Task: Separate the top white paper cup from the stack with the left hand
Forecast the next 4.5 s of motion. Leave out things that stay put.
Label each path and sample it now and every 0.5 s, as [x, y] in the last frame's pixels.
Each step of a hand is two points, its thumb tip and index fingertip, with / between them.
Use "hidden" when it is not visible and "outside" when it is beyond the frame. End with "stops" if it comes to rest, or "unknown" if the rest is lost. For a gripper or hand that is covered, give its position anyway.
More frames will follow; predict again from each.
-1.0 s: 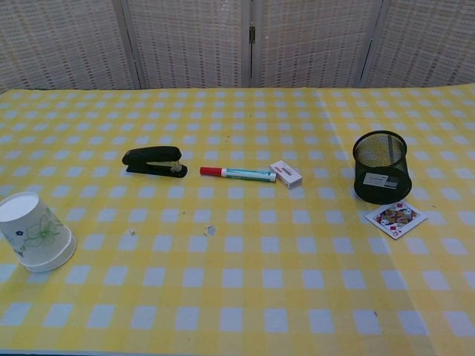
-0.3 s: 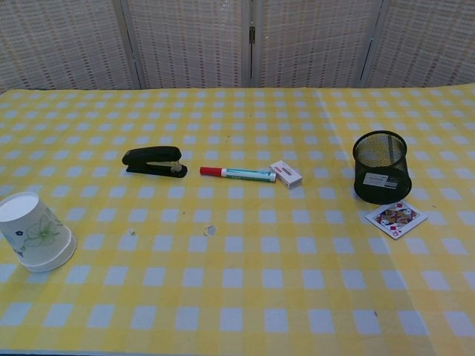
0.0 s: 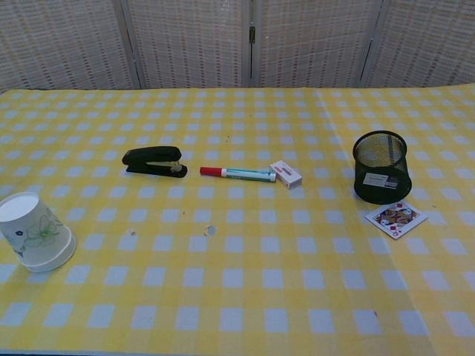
white paper cup with green flower: [34, 229] [34, 229] [34, 229] [34, 229] [34, 229] [31, 217] [17, 185] [0, 175] [0, 211] [0, 225]
left black robot hand: outside outside [0, 208]/[36, 166] [0, 224]/[44, 186] [1, 226]/[42, 194] [1, 212]/[39, 183] [0, 197]/[33, 168] outside outside outside

